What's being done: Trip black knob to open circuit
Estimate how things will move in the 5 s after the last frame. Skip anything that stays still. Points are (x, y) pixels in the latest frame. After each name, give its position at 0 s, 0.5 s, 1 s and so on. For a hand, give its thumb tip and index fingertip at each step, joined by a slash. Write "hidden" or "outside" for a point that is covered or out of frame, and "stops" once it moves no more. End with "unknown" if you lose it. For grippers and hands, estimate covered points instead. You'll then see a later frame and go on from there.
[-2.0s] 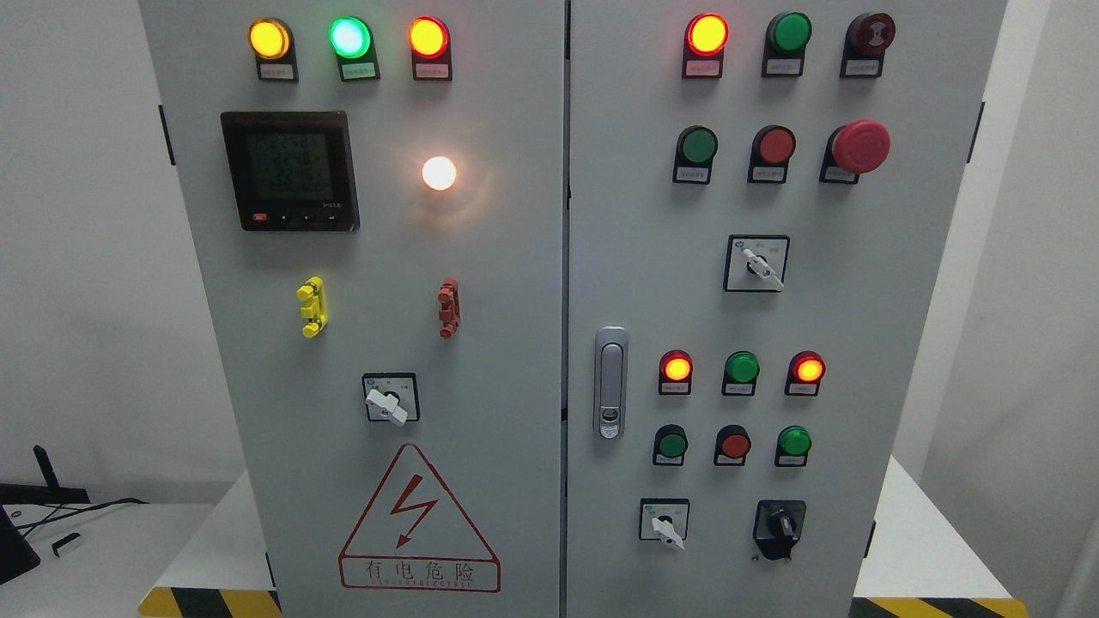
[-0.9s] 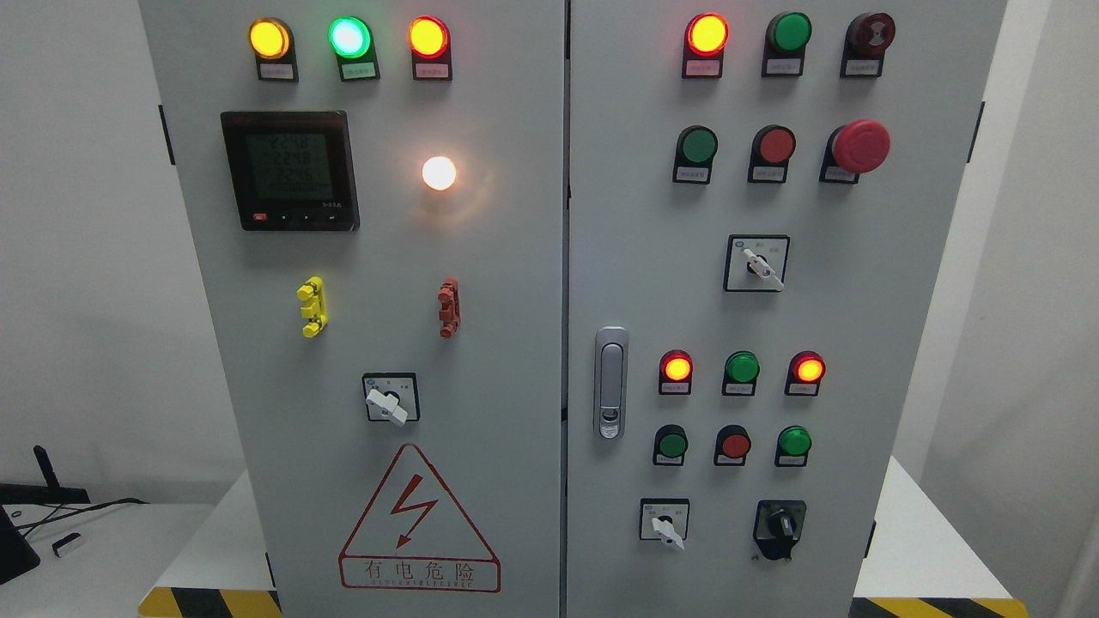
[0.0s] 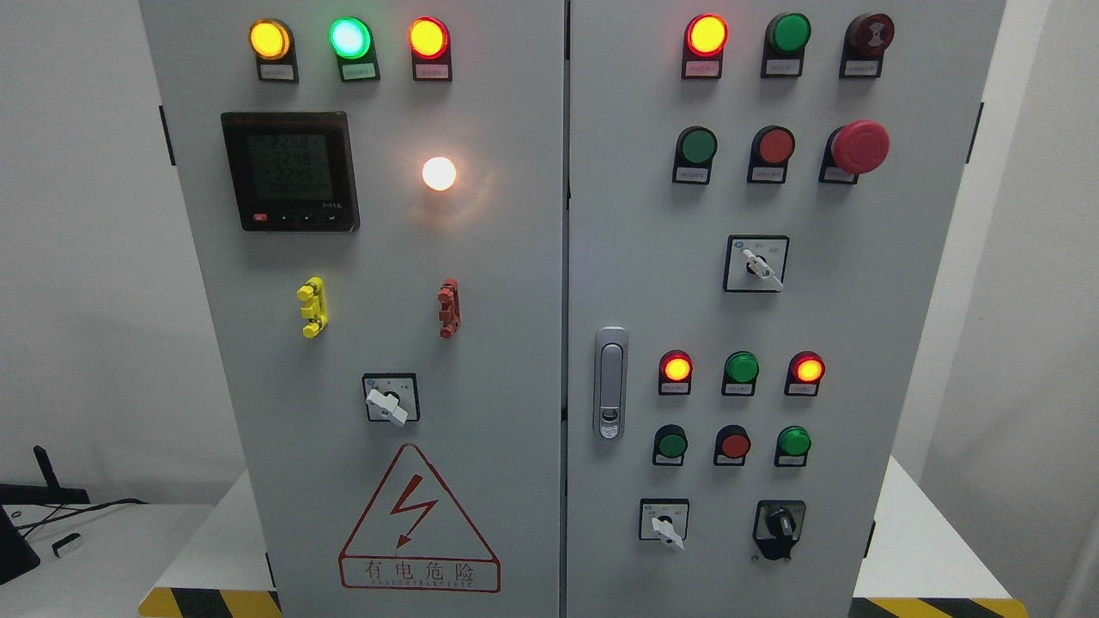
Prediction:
grey robot hand: outside outside outside outside outside outside outside outside (888, 611)/(895, 604) (872, 592)/(881, 584) (852, 569)/(861, 561)

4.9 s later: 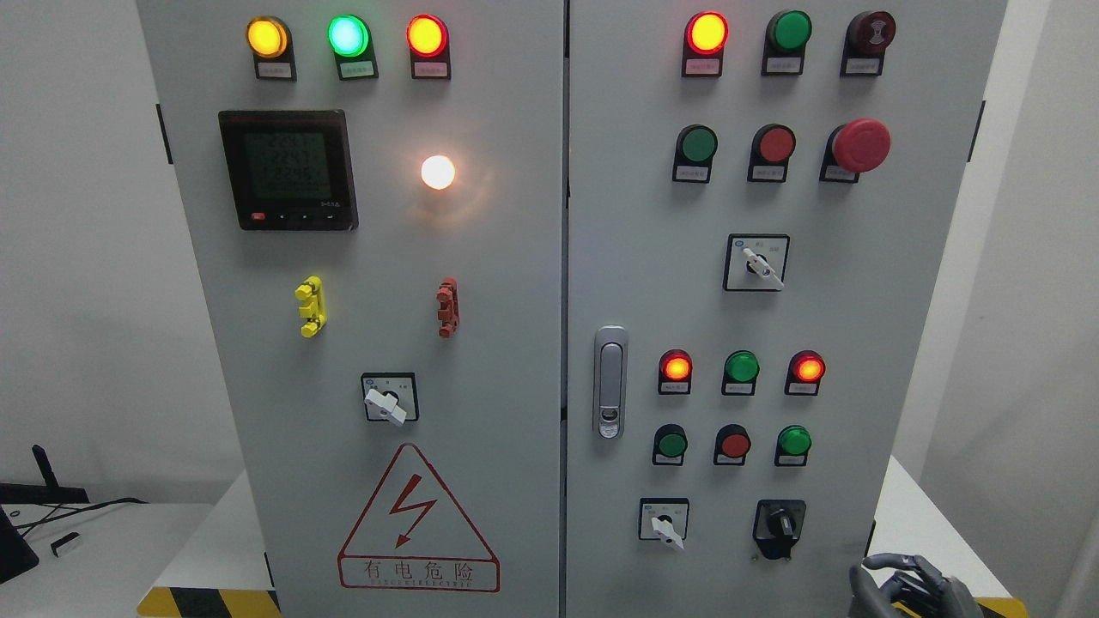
grey robot hand: (857, 570)/(865, 561) (830, 567)/(838, 560) (808, 568)/(815, 560) (787, 565)/(794, 556) (782, 562)/(789, 552) (777, 558)/(784, 548) (772, 555)/(779, 545) (770, 553)/(777, 543) stops

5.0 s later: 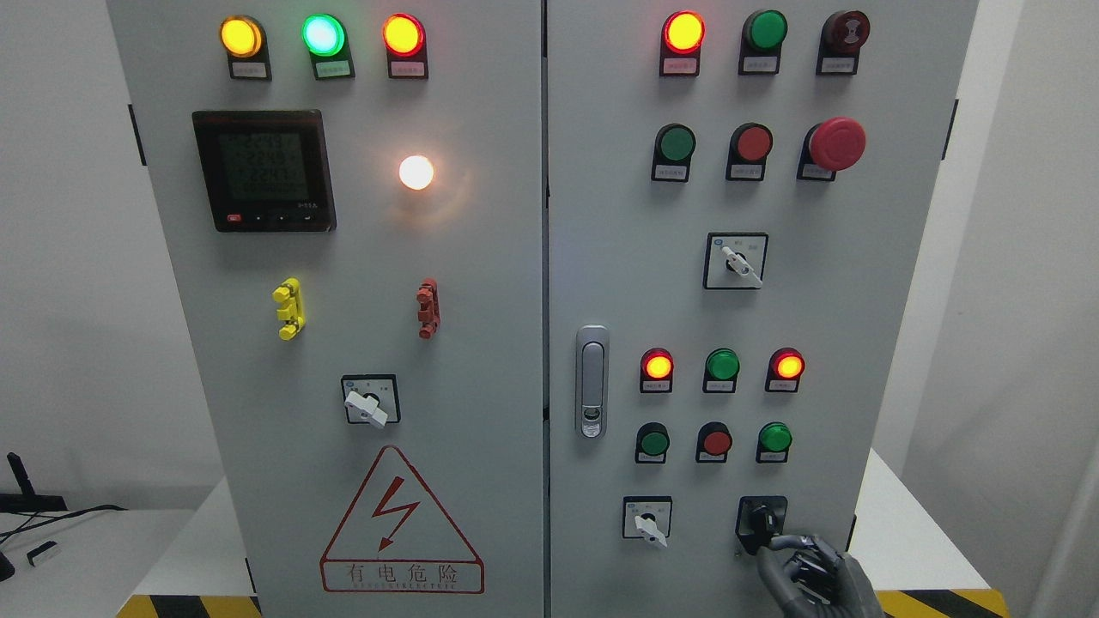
grey robot hand: (762, 551)/(771, 542) (754, 550)/(762, 540) (746, 550)/(755, 540) (738, 552)/(748, 543) (739, 553)/(749, 544) (747, 554)/(755, 544) (754, 554)/(761, 544) (759, 557)/(766, 546) (764, 560)/(771, 549) (780, 568)/(785, 558) (805, 601)/(812, 591)

